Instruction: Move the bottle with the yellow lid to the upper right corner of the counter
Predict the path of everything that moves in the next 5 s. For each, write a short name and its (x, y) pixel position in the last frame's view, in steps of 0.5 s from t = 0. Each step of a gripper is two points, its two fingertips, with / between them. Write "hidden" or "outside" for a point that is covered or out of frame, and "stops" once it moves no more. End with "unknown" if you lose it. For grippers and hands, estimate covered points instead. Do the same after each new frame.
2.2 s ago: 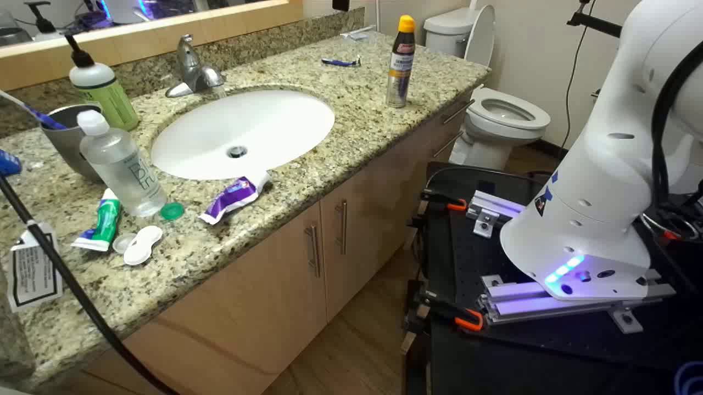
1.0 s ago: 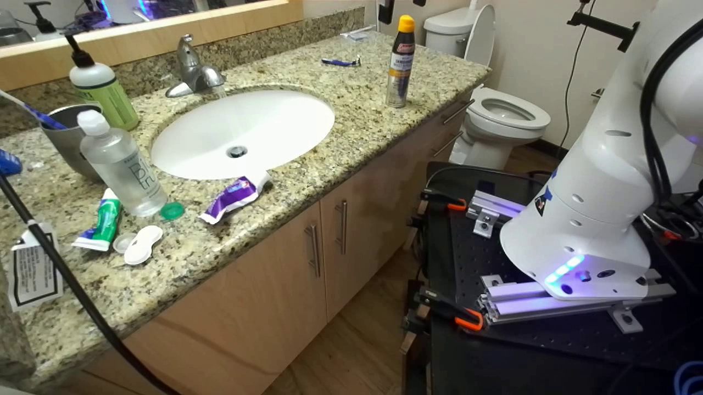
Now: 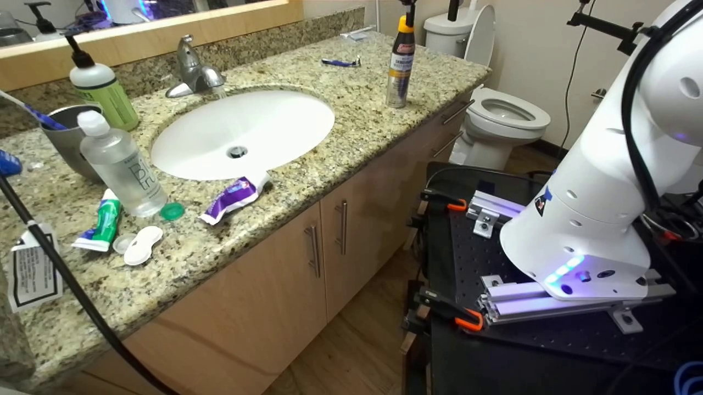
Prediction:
black robot gripper: (410, 27)/(451, 21) (406, 44)/(453, 38) (404, 35)/(451, 28) (402, 22)/(446, 16) (390, 24)/(434, 21) (391, 33)/(434, 28) (394, 38)/(430, 33) (400, 35)/(420, 32) (391, 16)/(412, 17) outside outside

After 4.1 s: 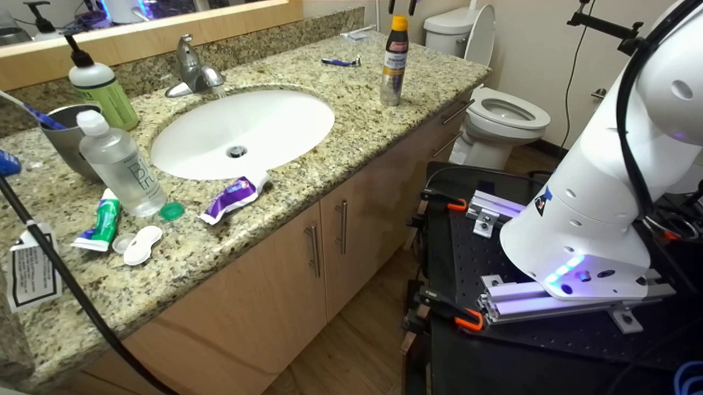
black robot gripper: (390, 13)/(411, 15) outside outside outside outside outside (381, 4)/(422, 0) (396, 7)/(437, 0) (405, 11)/(448, 3) (401, 9)/(445, 3) (394, 6)/(437, 2)

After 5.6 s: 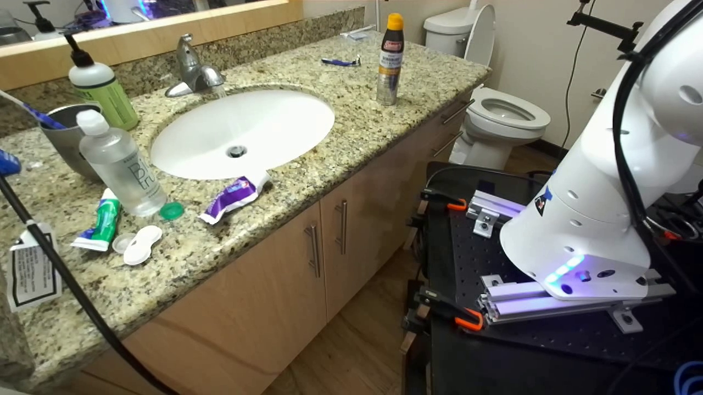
spray bottle with yellow lid: (390, 61) (390, 61) (390, 61) (390, 61) (393, 62) (398, 63) (399, 41) (400, 7) hidden (369, 3) (375, 5)
black robot gripper: (386, 1)/(428, 0) (385, 6)/(428, 0) (384, 15)/(427, 8) (384, 25)/(428, 17) (388, 30)/(422, 23) (393, 30)/(416, 26) outside outside outside outside outside

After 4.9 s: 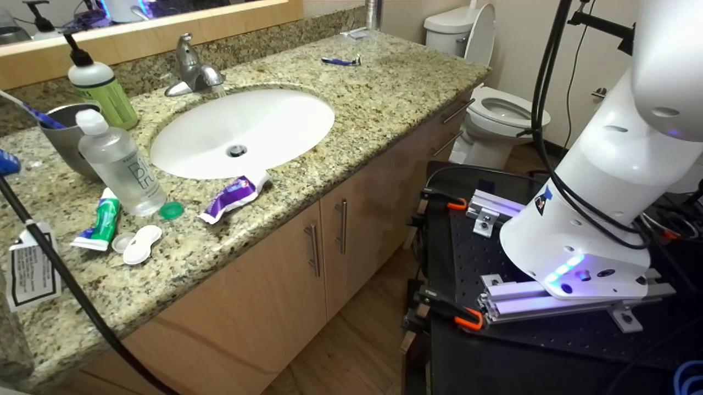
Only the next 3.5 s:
spray bottle with yellow lid: (373, 4) (379, 5) (384, 13) (382, 18) (376, 20) stops

